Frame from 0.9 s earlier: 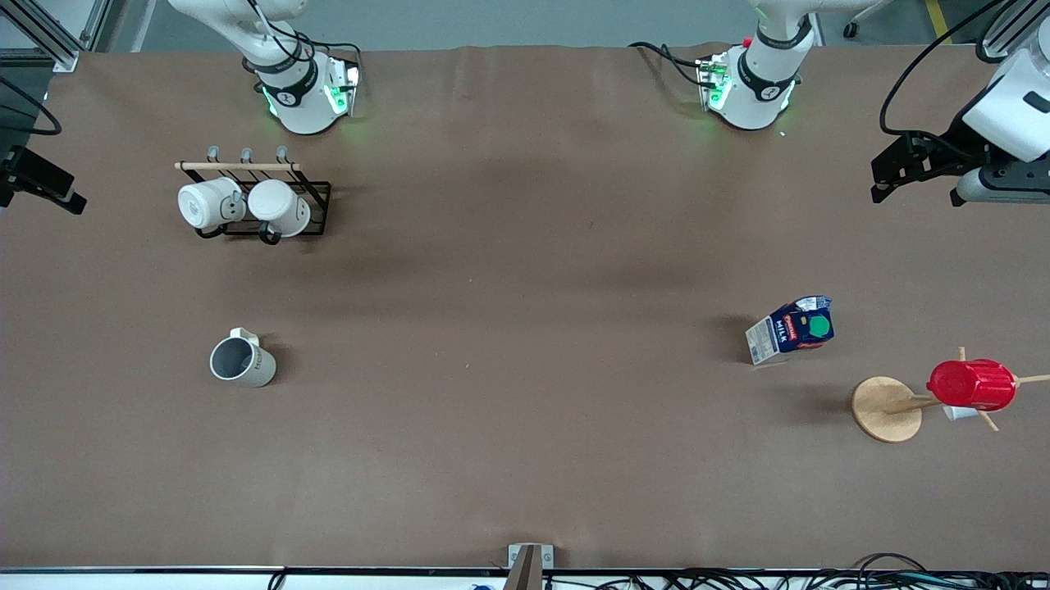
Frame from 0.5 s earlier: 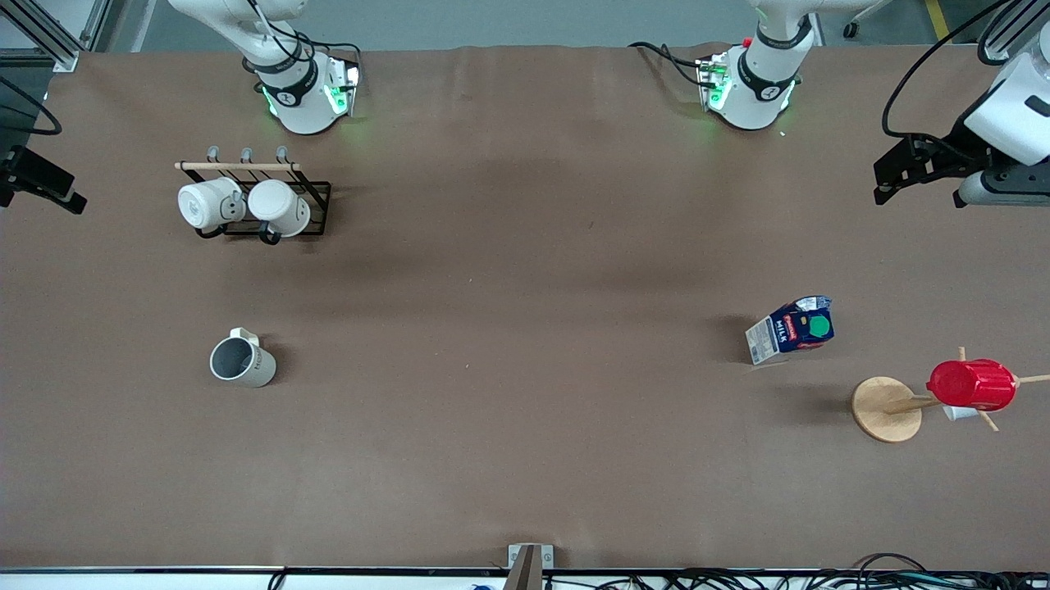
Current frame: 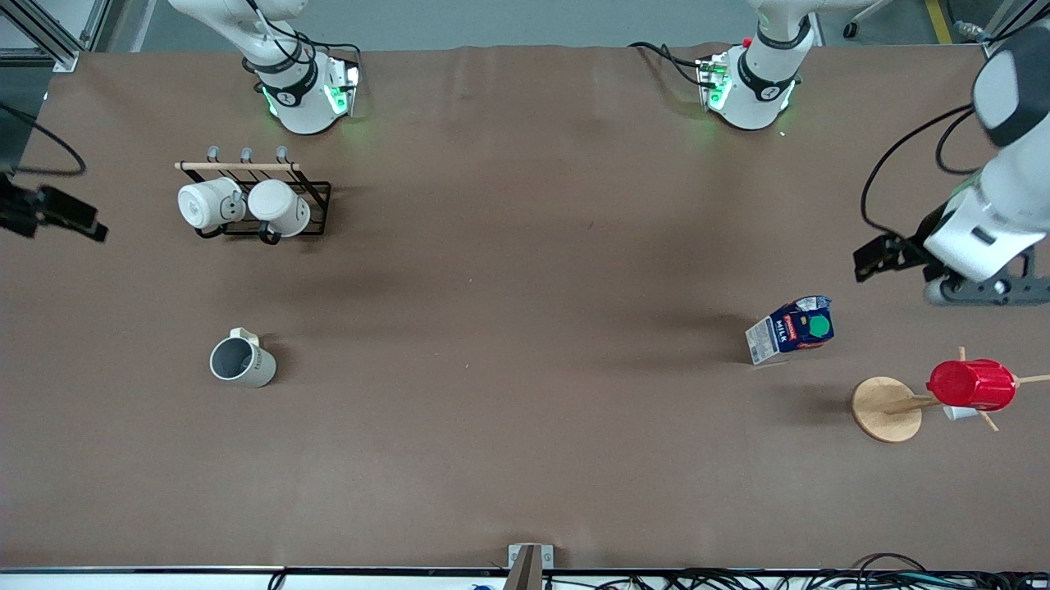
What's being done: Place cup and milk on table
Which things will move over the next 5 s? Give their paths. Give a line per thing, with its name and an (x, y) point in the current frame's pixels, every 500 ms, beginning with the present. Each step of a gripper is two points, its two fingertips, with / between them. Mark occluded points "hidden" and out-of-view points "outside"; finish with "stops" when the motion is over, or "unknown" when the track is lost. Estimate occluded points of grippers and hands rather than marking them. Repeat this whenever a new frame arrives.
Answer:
grey mug: (243, 359) (243, 359) (243, 359) (243, 359) (285, 350) (370, 333) (455, 316) (509, 307) (539, 305) stops
blue milk carton: (789, 329) (789, 329) (789, 329) (789, 329) (785, 329) (778, 329) (770, 328) (734, 324) (674, 316) (631, 308) (593, 300)
robot's left gripper: (860, 276)/(923, 276) (818, 314)/(871, 311) (797, 321)/(847, 319) (784, 321)/(830, 320) (787, 322)/(817, 321) (795, 322)/(811, 323) (794, 320)/(810, 322) (730, 309)/(746, 311) (676, 302)/(692, 303) (615, 297)/(631, 297) (591, 287)/(607, 287)
robot's right gripper: (42, 226)/(105, 230) (124, 342)/(177, 335) (175, 365)/(222, 355) (206, 369)/(242, 360) (224, 365)/(227, 365) (259, 354)/(261, 354) (413, 326)/(415, 326) (514, 303)/(516, 303) (526, 305)/(528, 305) (518, 308)/(537, 306) (459, 310)/(509, 309)

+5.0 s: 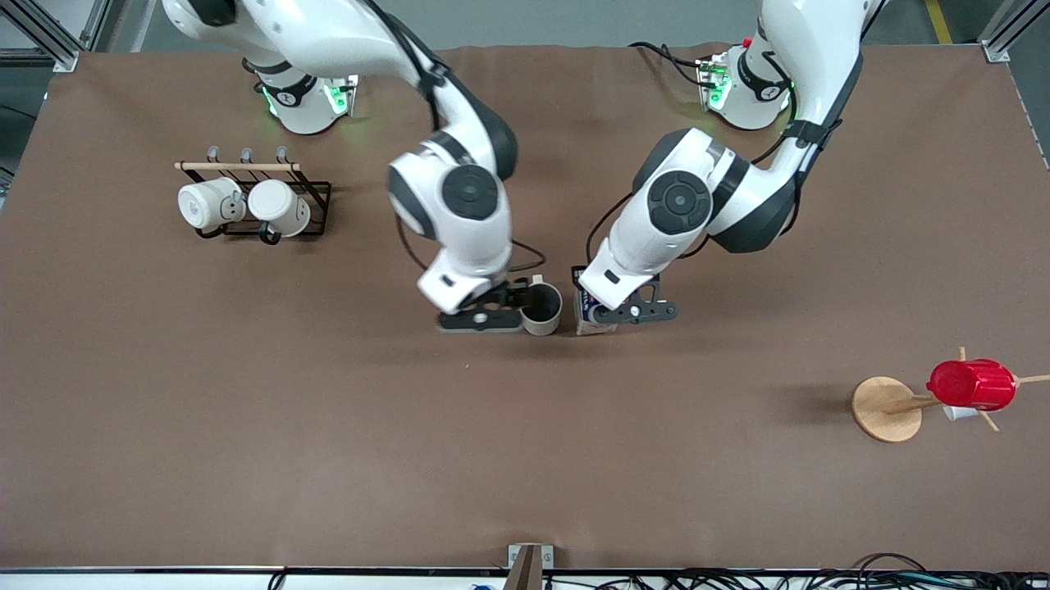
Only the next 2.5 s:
robot's left gripper: (592, 288)/(608, 287) (578, 288)/(595, 287) (562, 296)/(611, 296) (705, 298)/(767, 292) (830, 225)/(902, 221) (856, 192)/(926, 189)
robot's right gripper: (464, 310)/(513, 309) (264, 298)/(324, 306) (59, 250)/(119, 271) (7, 218)/(69, 234) (28, 215)/(91, 229) (28, 216)/(90, 229)

